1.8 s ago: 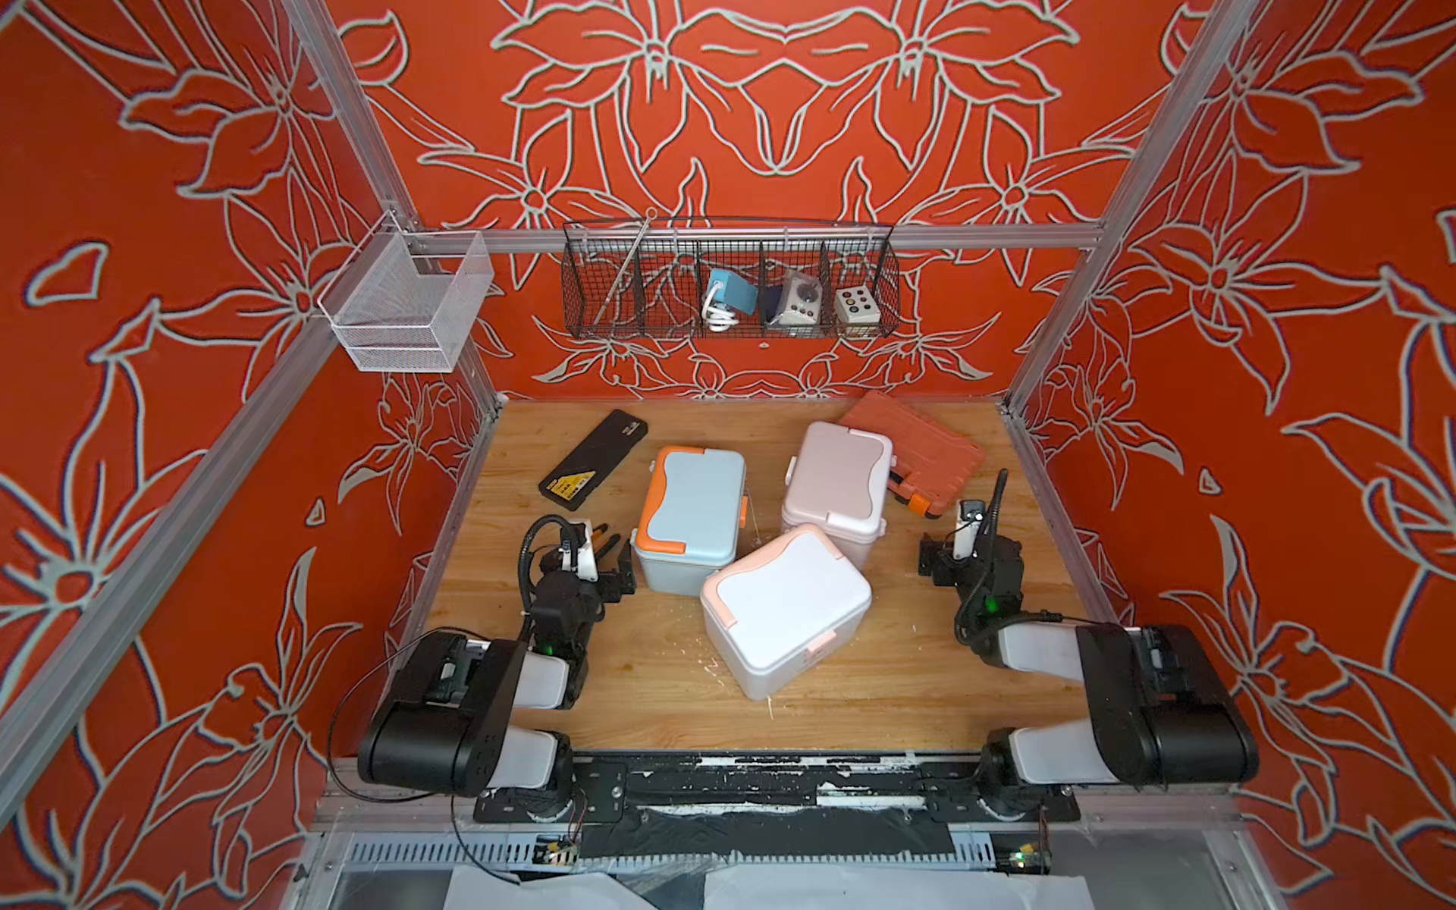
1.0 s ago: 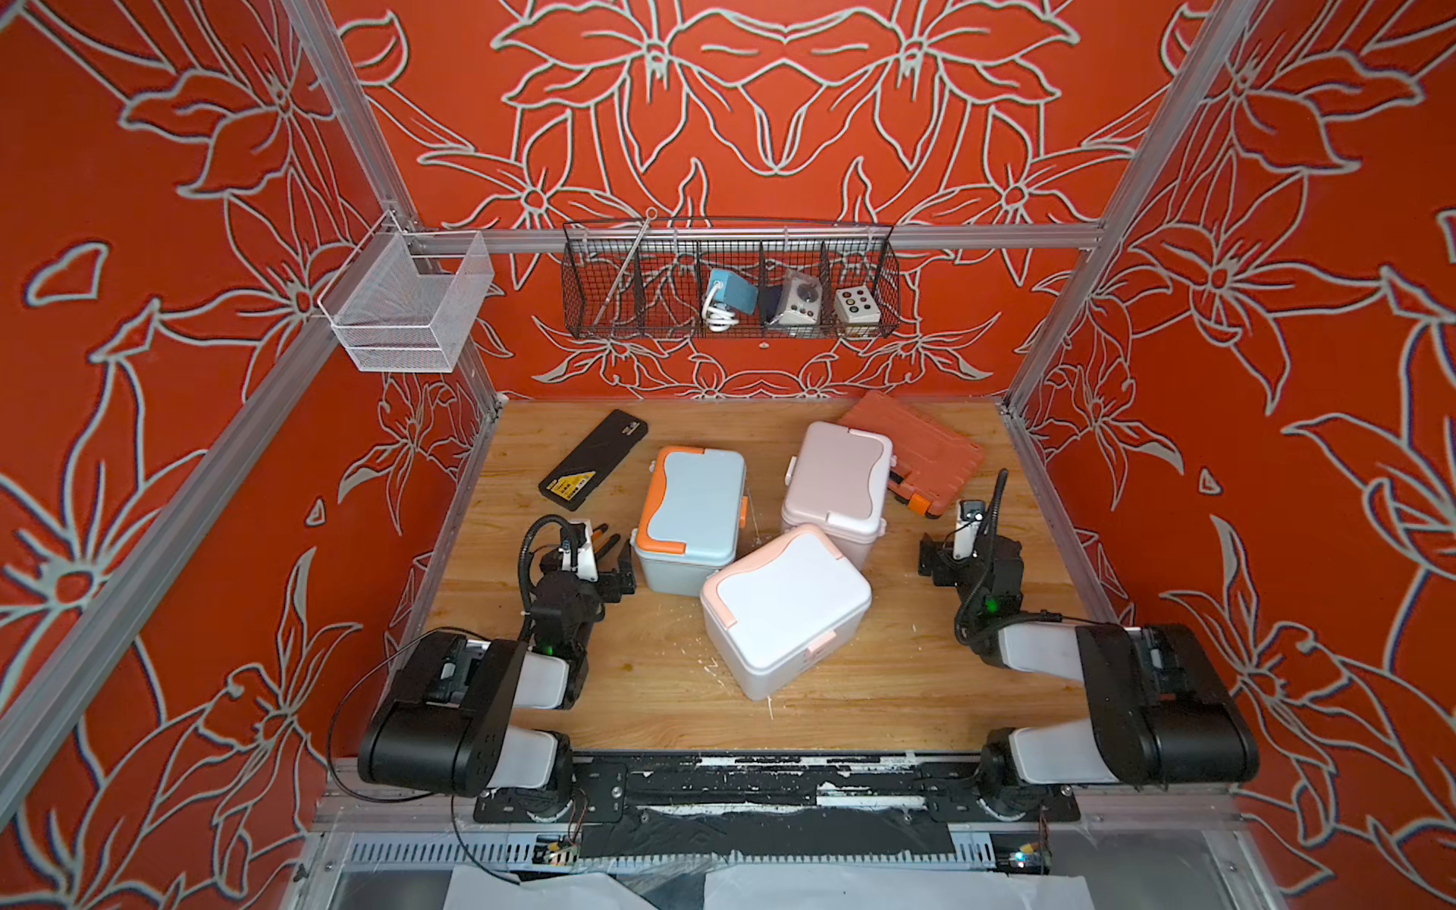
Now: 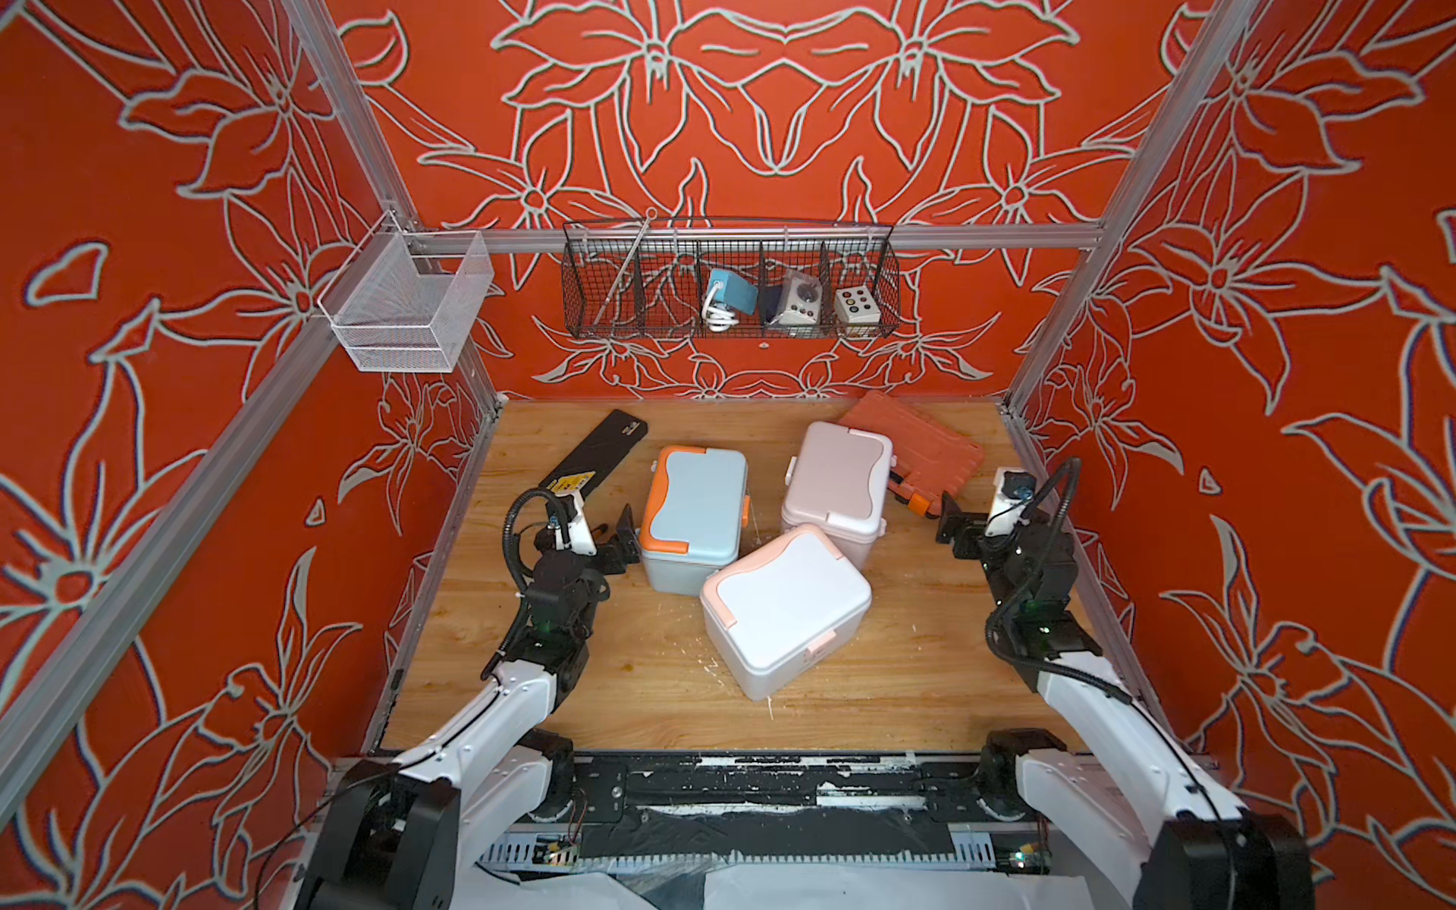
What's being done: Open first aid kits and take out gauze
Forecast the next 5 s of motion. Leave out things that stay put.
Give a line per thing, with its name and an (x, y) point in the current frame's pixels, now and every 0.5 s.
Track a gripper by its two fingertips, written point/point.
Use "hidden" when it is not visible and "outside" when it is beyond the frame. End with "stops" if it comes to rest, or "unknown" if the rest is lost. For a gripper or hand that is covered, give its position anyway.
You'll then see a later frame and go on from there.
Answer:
white first aid kit with peach trim: (785, 610) (785, 610) (785, 610) (785, 610) (785, 610) (785, 610) (785, 610) (750, 586) (742, 578) stops
blue first aid kit with orange handle: (694, 519) (694, 519) (694, 519) (698, 512) (709, 484) (713, 455) stops
robot's left gripper: (570, 513)/(628, 507) (602, 511)/(648, 502) (635, 575)/(666, 553) (678, 601)/(718, 582) (703, 535)/(744, 517) (705, 495)/(745, 478) (638, 537)/(686, 521) (614, 572)/(663, 553) (624, 589)/(670, 570) (665, 618)/(703, 597) (691, 596)/(726, 573)
robot's right gripper: (945, 494)/(1007, 496) (947, 501)/(995, 516) (901, 559)/(941, 575) (879, 627)/(924, 633) (869, 630)/(911, 634) (848, 654)/(884, 649) (766, 726)/(801, 691) (675, 650)/(721, 618) (721, 555)/(769, 534) (724, 533)/(763, 518) (760, 559)/(798, 542)

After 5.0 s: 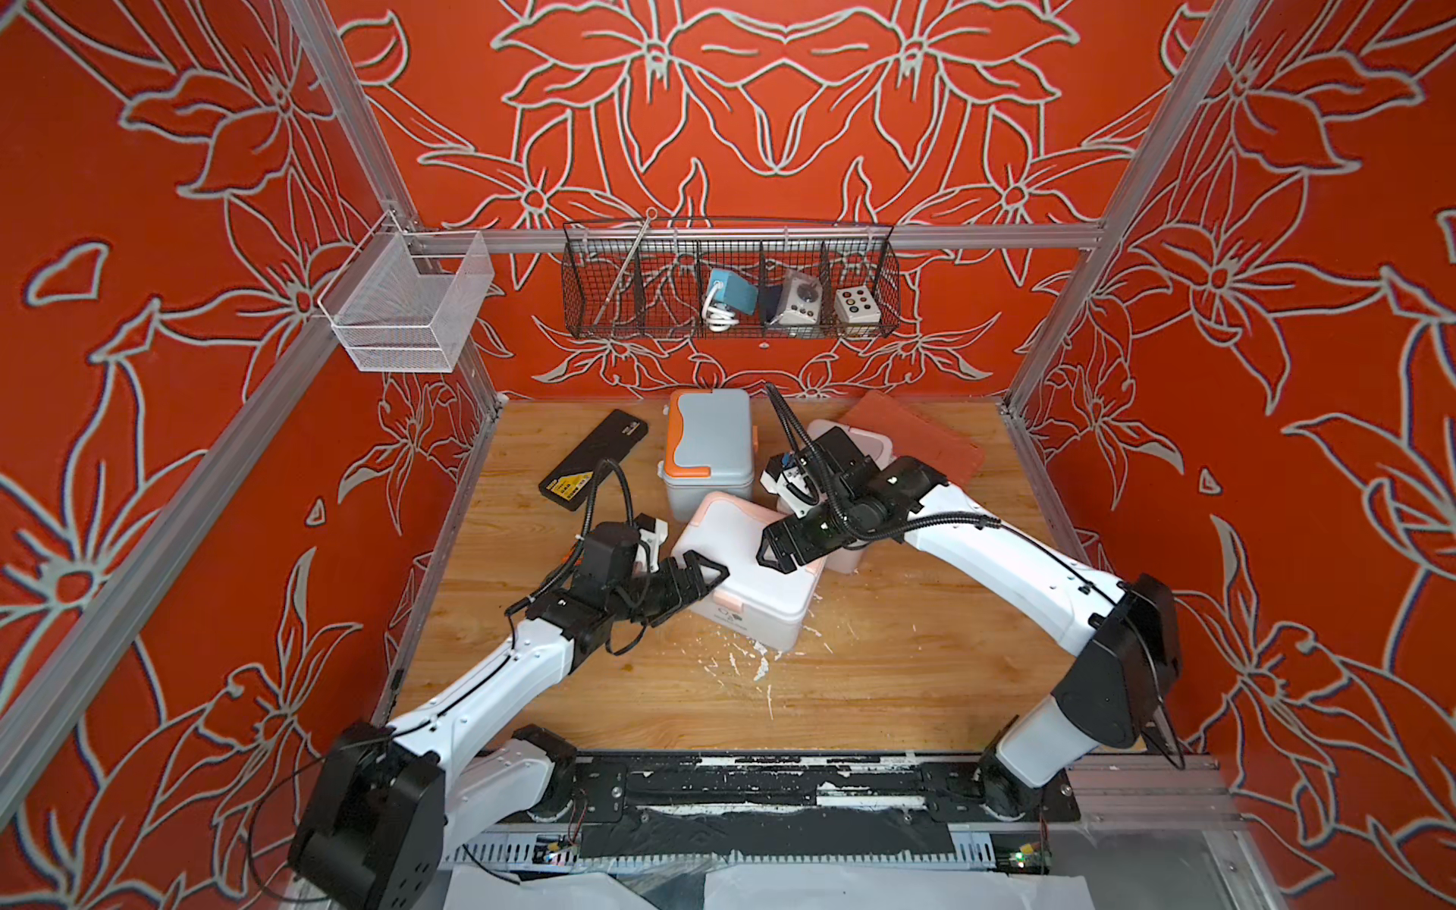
orange-handled pliers: (585, 553) (585, 553) (586, 545) (588, 538) (589, 530) (596, 524) (601, 516) stops
robot's left gripper: (691, 596)/(725, 573) (711, 552)/(747, 533) (641, 557)/(680, 532) (580, 583)/(614, 545) (570, 532)/(597, 496) (580, 524)/(605, 487) (610, 524)/(636, 490) (624, 522)/(654, 490) (697, 548)/(730, 526) (713, 576)/(745, 558) (709, 591)/(734, 572)
robot's right gripper: (760, 559)/(798, 542) (786, 553)/(831, 538) (796, 534)/(844, 523) (803, 545)/(851, 532) (808, 549)/(858, 536) (809, 544)/(862, 535) (808, 533)/(859, 523) (801, 533)/(849, 521) (788, 551)/(826, 542) (807, 581)/(855, 570) (780, 577)/(809, 562)

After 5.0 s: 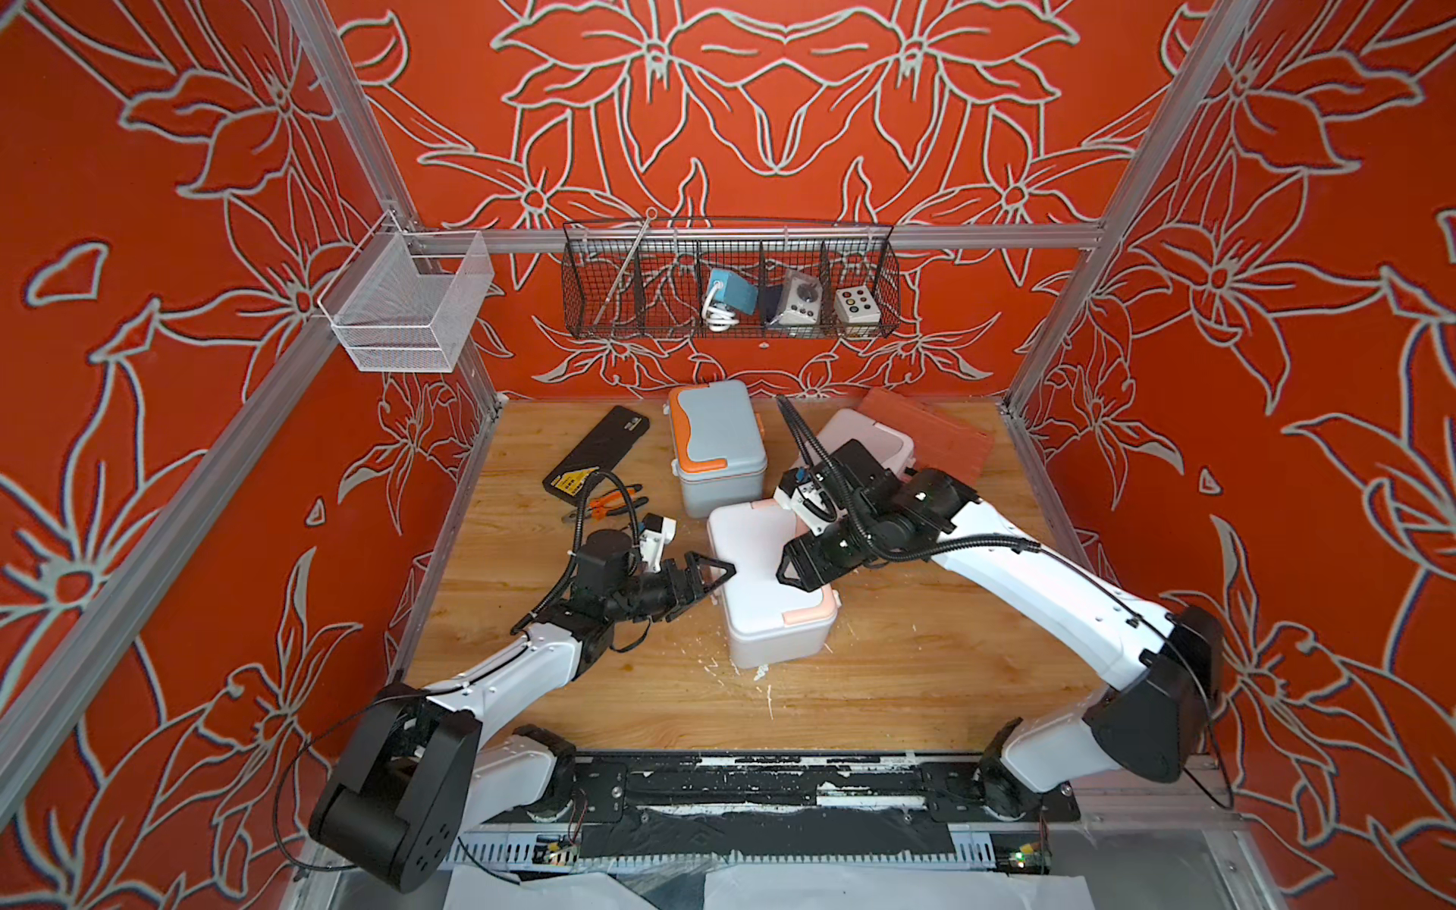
robot's left gripper: (709, 591)/(734, 572) (722, 578)/(739, 560) (718, 582)/(732, 562) (705, 573)/(715, 553) (724, 586)/(733, 563) (719, 583)/(729, 558) (708, 570)/(716, 548) (697, 561)/(720, 539) (694, 566)/(729, 553) (663, 588)/(696, 574) (702, 551)/(728, 536)
robot's right gripper: (780, 577)/(809, 562) (771, 579)/(796, 566) (767, 572)/(792, 559) (765, 566)/(790, 553) (762, 566)/(786, 554) (757, 565)/(780, 553) (757, 564)/(779, 552) (762, 567)/(789, 553) (769, 571)/(798, 556) (769, 570)/(797, 556) (790, 575)/(822, 559)

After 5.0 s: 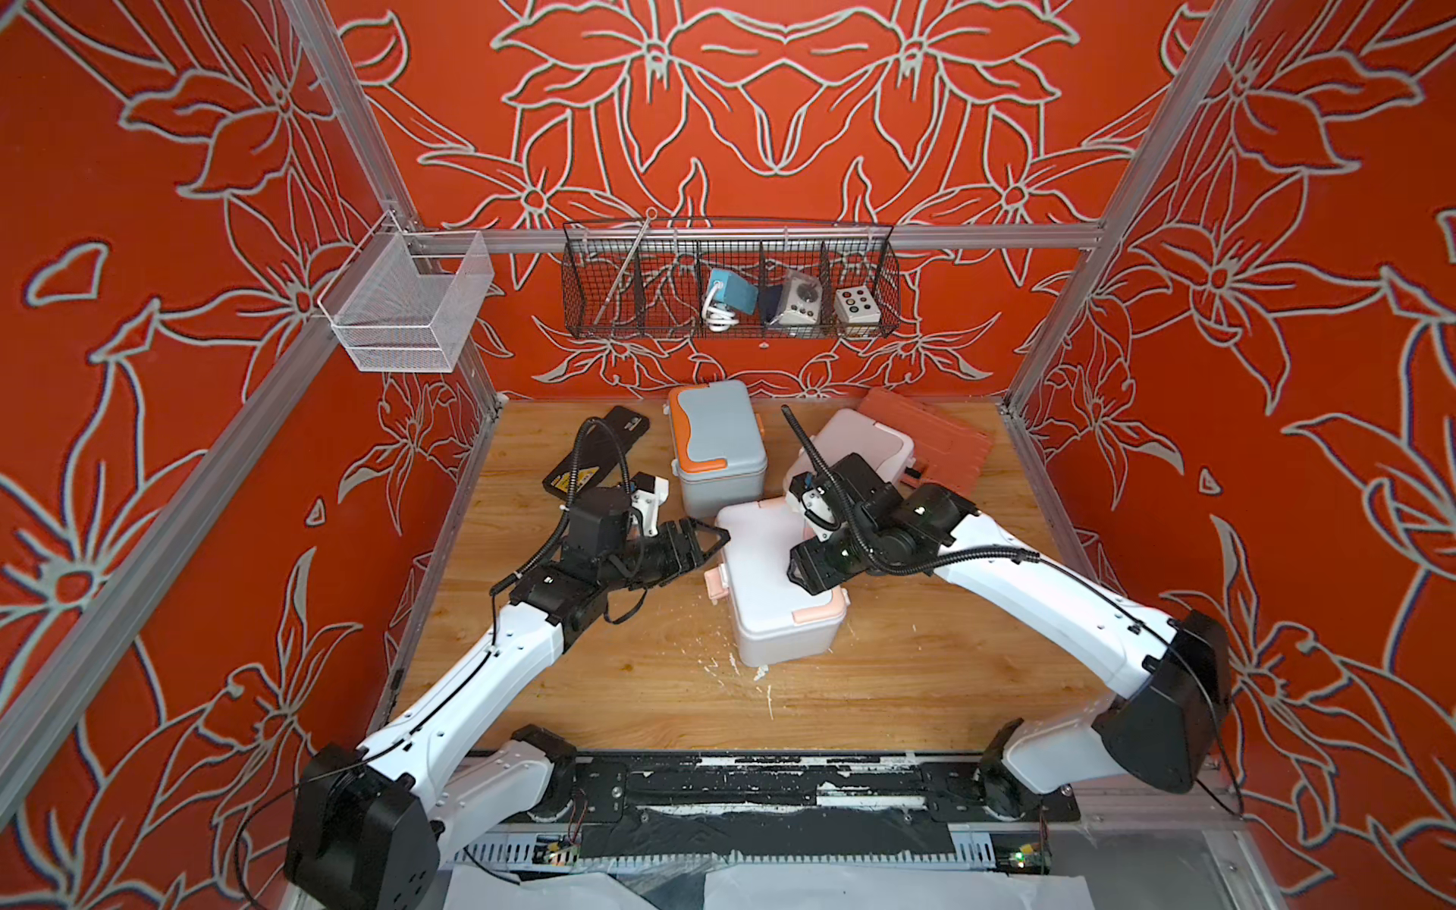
robot's left gripper: (702, 551)/(728, 536) (719, 564)/(744, 548) (722, 569)/(748, 551) (728, 567)/(751, 548) (737, 564)/(756, 542) (765, 535)/(782, 515) (835, 515)/(856, 497) (824, 522)/(851, 506) (756, 541)/(789, 531) (750, 545)/(776, 540) (760, 544)/(769, 543)
robot's right gripper: (790, 575)/(822, 559) (817, 576)/(851, 563) (810, 580)/(843, 568) (803, 583)/(835, 573) (799, 579)/(838, 567) (815, 563)/(858, 547) (828, 560)/(870, 540) (850, 557)/(886, 542) (869, 550)/(899, 541) stops

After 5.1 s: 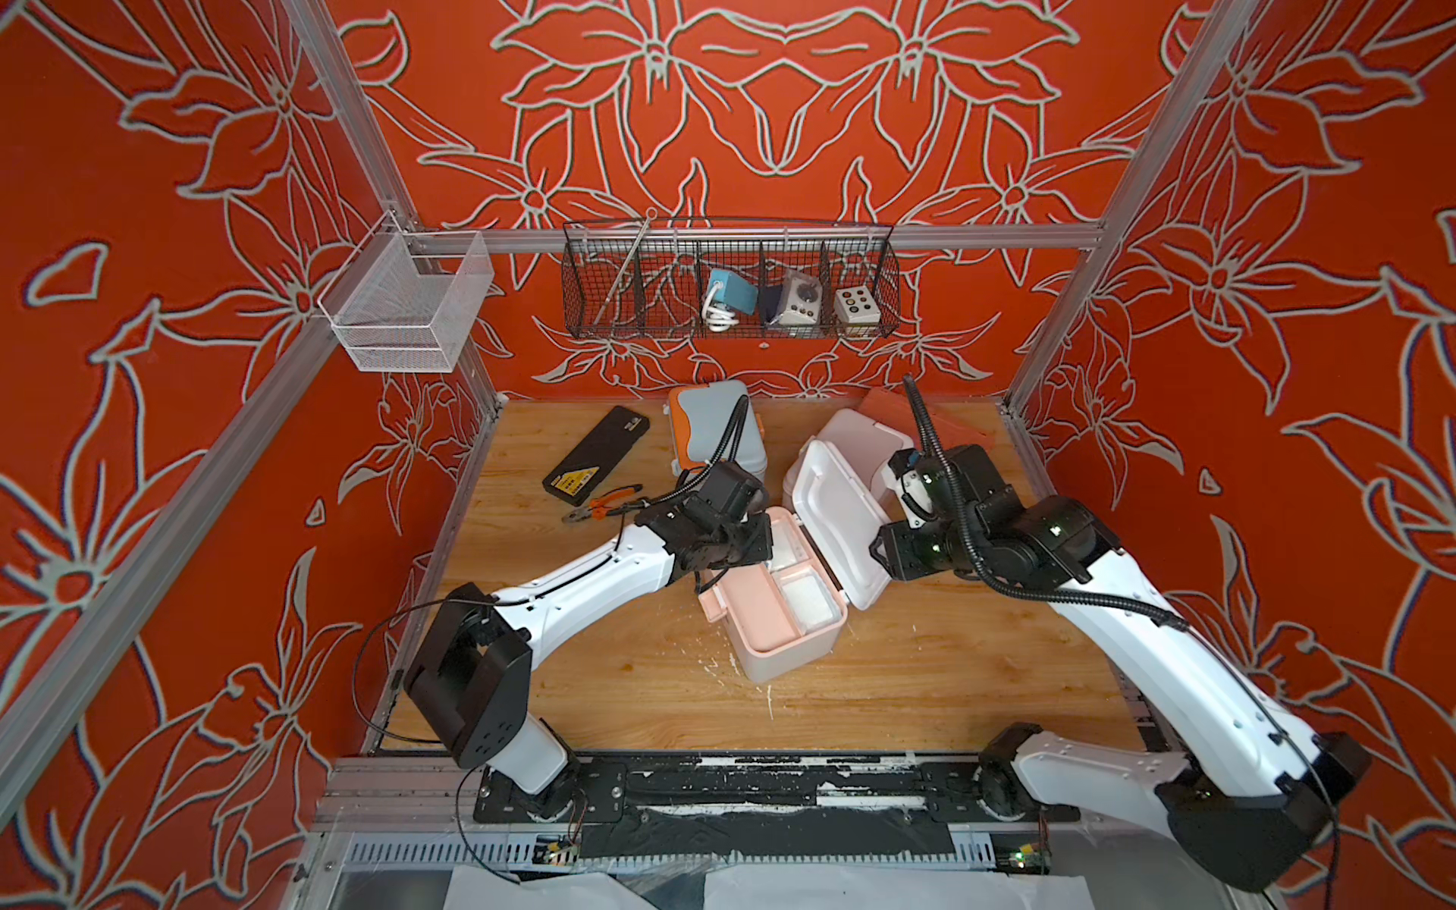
white gauze packet: (778, 546) (742, 530) (665, 537) (605, 555) (609, 566) (610, 569) (593, 560) (572, 549) (542, 546) (535, 546) hidden
robot's left gripper: (763, 544)/(766, 543) (752, 526)/(755, 525) (630, 494)/(633, 493) (583, 527)/(585, 527) (562, 535)/(578, 531) (555, 560)/(593, 545) (580, 567)/(583, 566) (560, 535)/(562, 535) (512, 539)/(515, 539) (486, 535)/(524, 526) (569, 474)/(619, 453)

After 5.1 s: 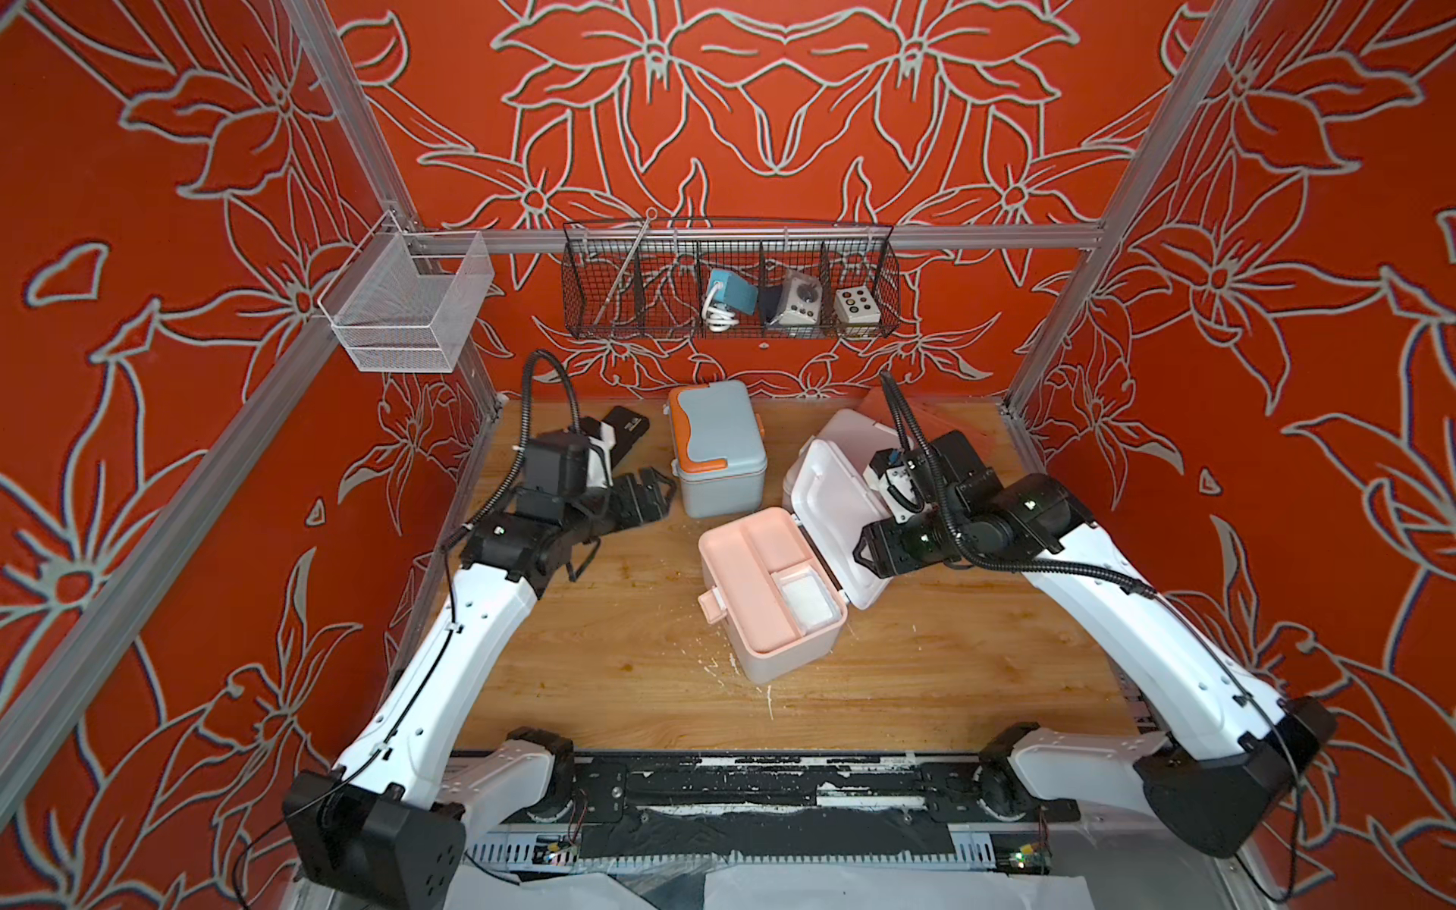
white gauze packet: (805, 598) (805, 598) (805, 598) (805, 598) (803, 596) (799, 592) (694, 533) (624, 557) (610, 557) stops
robot's left gripper: (619, 496)/(667, 480) (755, 608)/(797, 602) (774, 599)/(808, 590) (784, 602)/(810, 597) (791, 603)/(794, 602) (782, 575)/(785, 574) (667, 509)/(670, 508) (593, 545)/(596, 544) (589, 538)/(592, 537) (582, 537)/(585, 537) (576, 538)/(578, 537)

